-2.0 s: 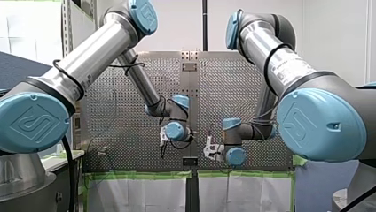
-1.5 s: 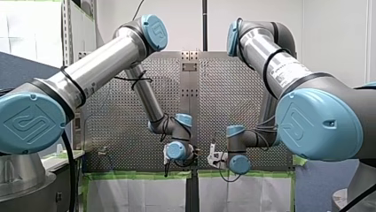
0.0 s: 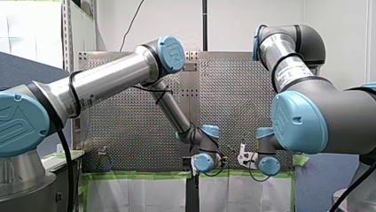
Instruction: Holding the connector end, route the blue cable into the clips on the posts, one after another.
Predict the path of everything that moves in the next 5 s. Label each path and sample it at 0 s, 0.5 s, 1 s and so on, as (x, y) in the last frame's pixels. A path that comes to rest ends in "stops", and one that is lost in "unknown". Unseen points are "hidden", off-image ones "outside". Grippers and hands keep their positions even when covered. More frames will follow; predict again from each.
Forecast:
blue cable: (153, 107) (156, 107) (157, 107) (159, 108) stops
robot's left gripper: (223, 160) (227, 155) (229, 161) (232, 154) (232, 161) (232, 157) (231, 154) (230, 151) (228, 153) stops
robot's right gripper: (256, 159) (263, 158) (261, 158) (266, 157) (265, 155) (264, 152) (264, 149) (262, 147) (262, 147) (264, 147) (268, 148)

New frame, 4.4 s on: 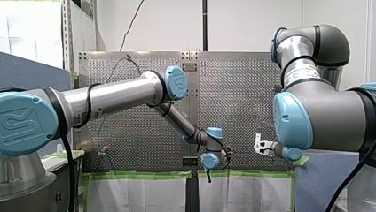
robot's left gripper: (229, 153) (228, 154) (226, 153) (225, 151) (221, 149) (219, 149) (215, 145) (216, 146) (219, 148) (217, 152) (218, 158)

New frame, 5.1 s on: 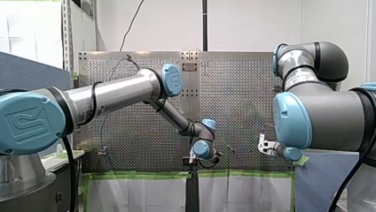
robot's left gripper: (218, 158) (221, 154) (229, 157) (231, 155) (232, 154) (232, 154) (232, 147) (227, 132) (219, 123) (213, 116) (206, 109)

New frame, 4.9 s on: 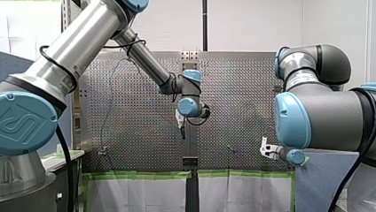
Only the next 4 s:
robot's left gripper: (207, 111) (202, 103) (195, 96) (189, 87) (185, 109) (179, 118) stops
robot's right gripper: (268, 150) (269, 150) (269, 151) (270, 147) (273, 140) stops

